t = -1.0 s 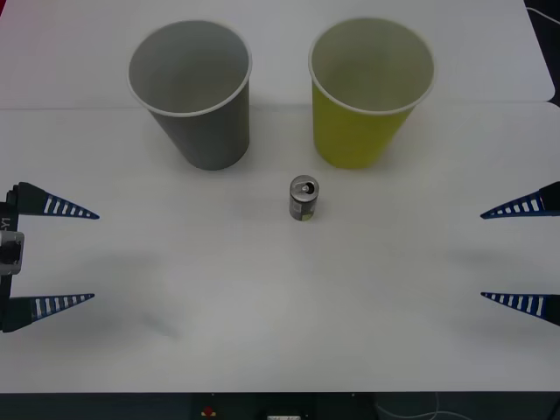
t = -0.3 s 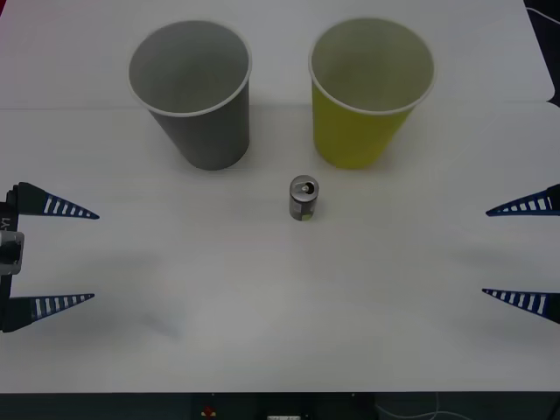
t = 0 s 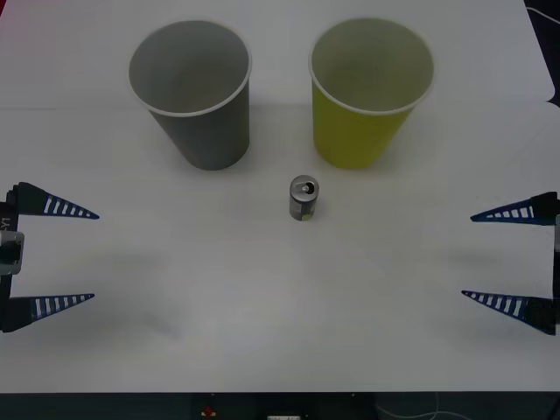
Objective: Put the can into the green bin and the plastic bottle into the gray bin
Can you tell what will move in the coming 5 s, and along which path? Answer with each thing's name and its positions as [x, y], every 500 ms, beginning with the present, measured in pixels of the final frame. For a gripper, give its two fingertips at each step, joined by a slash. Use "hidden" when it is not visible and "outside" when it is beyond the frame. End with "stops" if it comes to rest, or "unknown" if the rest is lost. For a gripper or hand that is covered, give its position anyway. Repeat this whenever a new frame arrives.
black soda can: [304, 198] [304, 198] [304, 198] [304, 198] [304, 198] [304, 198] [304, 198] [303, 199] [303, 202] [309, 205] [324, 211]
robot's right gripper: [467, 294]/[473, 227] [431, 287]/[444, 224] [390, 274]/[405, 218] [354, 258]/[373, 209] [325, 240]/[347, 197] [298, 226]/[322, 186] [277, 220]/[304, 182] [282, 211]/[296, 192] [290, 202]/[291, 200] [290, 206]/[291, 204] [309, 211]/[310, 210]

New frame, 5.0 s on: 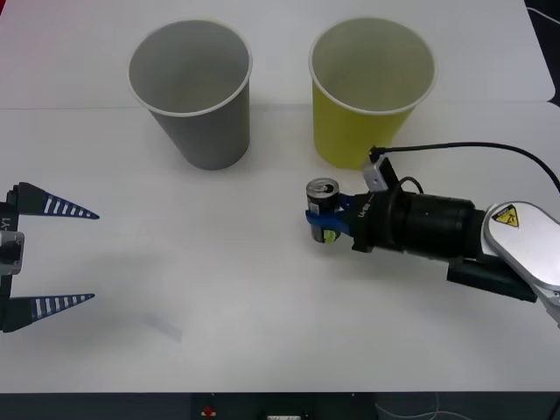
black soda can: [324, 211] [366, 209] [429, 165] [469, 108] [455, 41] [405, 23] [375, 48] [348, 104] hidden hidden hidden
robot's right gripper: [309, 211]/[310, 210] [348, 209]/[350, 208] [408, 163]/[409, 162] [450, 108]/[452, 107] [429, 39]/[431, 38] [381, 24]/[383, 23] [362, 34]/[381, 23] [349, 38]/[390, 12] [383, 48]/[418, 16] [430, 114]/[458, 66] [481, 199]/[496, 132]

